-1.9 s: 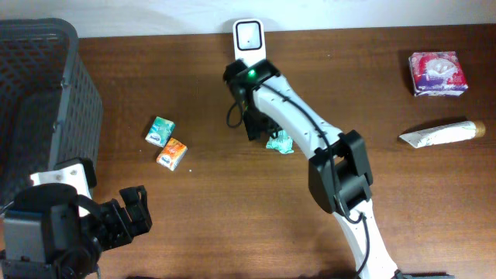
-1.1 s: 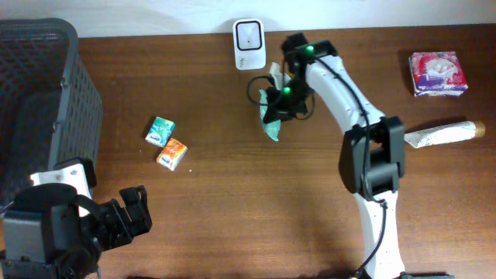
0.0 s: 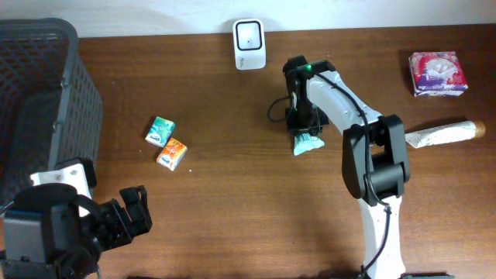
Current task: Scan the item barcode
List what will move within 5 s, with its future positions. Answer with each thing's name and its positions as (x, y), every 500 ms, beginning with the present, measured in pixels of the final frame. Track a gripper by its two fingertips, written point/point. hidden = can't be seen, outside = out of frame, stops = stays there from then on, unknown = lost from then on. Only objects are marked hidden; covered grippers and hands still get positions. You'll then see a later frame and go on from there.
mint green wipes pouch: (305, 133) (277, 49) (254, 28) (254, 31) (283, 34) (347, 54) (399, 97) (419, 115) stops
robot's right gripper: (300, 135)/(306, 134) (272, 45)/(272, 45) (247, 32)/(247, 32) (245, 40)/(246, 41) (250, 36)/(251, 37) (405, 64)/(405, 64) (424, 85)/(438, 101) (312, 77)/(333, 89) (179, 137)/(201, 141) (164, 151)/(185, 157) (166, 152)/(175, 156)

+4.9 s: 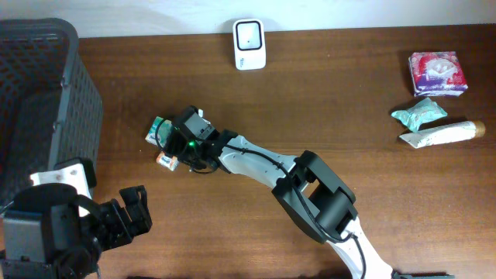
orange tissue pack: (172, 154) (192, 150) (199, 150) (204, 150) (204, 150) hidden (230, 118) (270, 130) (270, 131) (267, 84) (263, 47)
robot's right gripper: (162, 150)/(178, 158) (197, 149)/(197, 150) (221, 146)/(229, 147) (189, 147)/(199, 143) (186, 155)/(197, 150) (205, 147)/(213, 144) (226, 112)/(226, 112) (296, 115)/(309, 123) (269, 129)/(283, 127) (252, 128)/(252, 128) (270, 22)/(270, 22)

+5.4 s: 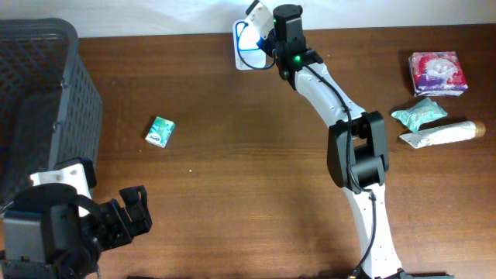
teal tissue pack: (160, 132) (160, 132) (160, 132) (160, 132) (160, 132) (160, 132) (160, 132) (160, 131) (170, 131) (179, 132) (179, 132)
robot's right gripper: (263, 18)/(263, 17) (253, 23)/(253, 23) (344, 16)/(344, 16) (453, 87)/(463, 93) (325, 60)/(345, 67) (167, 103)/(195, 99) (153, 129)/(170, 133) (153, 135)/(162, 137) (214, 118)/(215, 118) (175, 130)/(195, 132) (168, 131)/(183, 134)

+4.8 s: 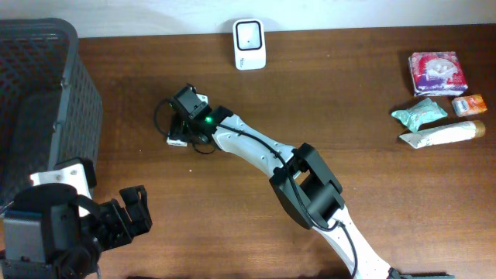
teal tissue pack: (179, 132) (179, 132) (222, 97) (264, 62) (265, 46) (267, 30) hidden (255, 28) hidden hidden (457, 105)
robot's right gripper: (167, 130)/(184, 133) (174, 133)/(181, 135) (222, 99)/(222, 99) (267, 64)/(267, 64) (251, 72)/(251, 72) (271, 65)/(271, 65) (263, 18)/(263, 18) (263, 21)/(263, 21) (432, 60)/(432, 60) (446, 76)/(466, 89) (427, 63)/(457, 77)

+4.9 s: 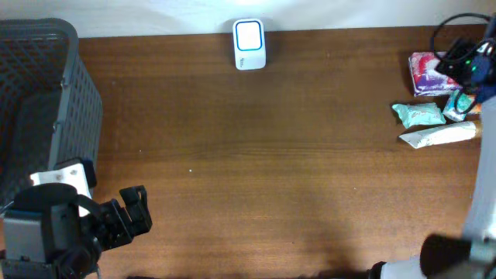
robot's right gripper: (449, 59)/(477, 75) (398, 126)/(443, 143) (383, 133)/(425, 149) (352, 152)/(391, 154) (346, 169)/(386, 162) (337, 174)/(377, 163) (349, 169)/(389, 166) stops

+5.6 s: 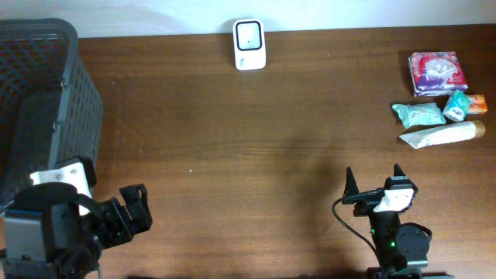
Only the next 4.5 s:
robot's left gripper: (91, 204)/(143, 186) (131, 163)/(180, 177) (127, 169)/(173, 176) (125, 173)/(168, 173) (131, 177)/(172, 177) (122, 179)/(164, 176) stops

